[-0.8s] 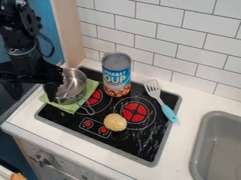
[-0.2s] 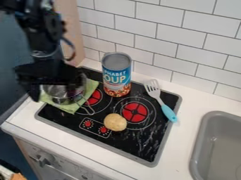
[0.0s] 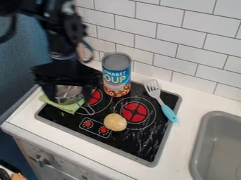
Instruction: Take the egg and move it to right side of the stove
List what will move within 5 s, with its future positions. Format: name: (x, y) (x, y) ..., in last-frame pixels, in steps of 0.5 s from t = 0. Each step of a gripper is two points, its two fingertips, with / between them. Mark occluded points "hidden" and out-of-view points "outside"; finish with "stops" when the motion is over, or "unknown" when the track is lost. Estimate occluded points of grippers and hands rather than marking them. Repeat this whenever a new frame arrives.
yellowish egg: (115, 123) (115, 123) (115, 123) (115, 123) (115, 123) (115, 124) (133, 126) (155, 129) (175, 138) (174, 144) (174, 147)
black robot gripper: (52, 101)/(87, 101) (85, 109)/(118, 102) (99, 117)/(126, 105) (104, 124)/(127, 110) (105, 132)/(128, 117) (106, 136)/(125, 121) (123, 135)/(143, 127) (143, 133)/(166, 134) (161, 142)/(187, 148) (161, 147)/(185, 154) (159, 148)/(189, 157)

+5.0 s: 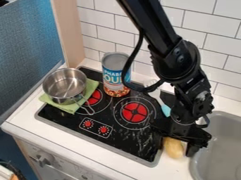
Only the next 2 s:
black robot gripper: (159, 148)/(189, 157) (158, 140)/(189, 148) (158, 127)/(191, 135) (117, 103)/(151, 108) (92, 89)/(127, 92)

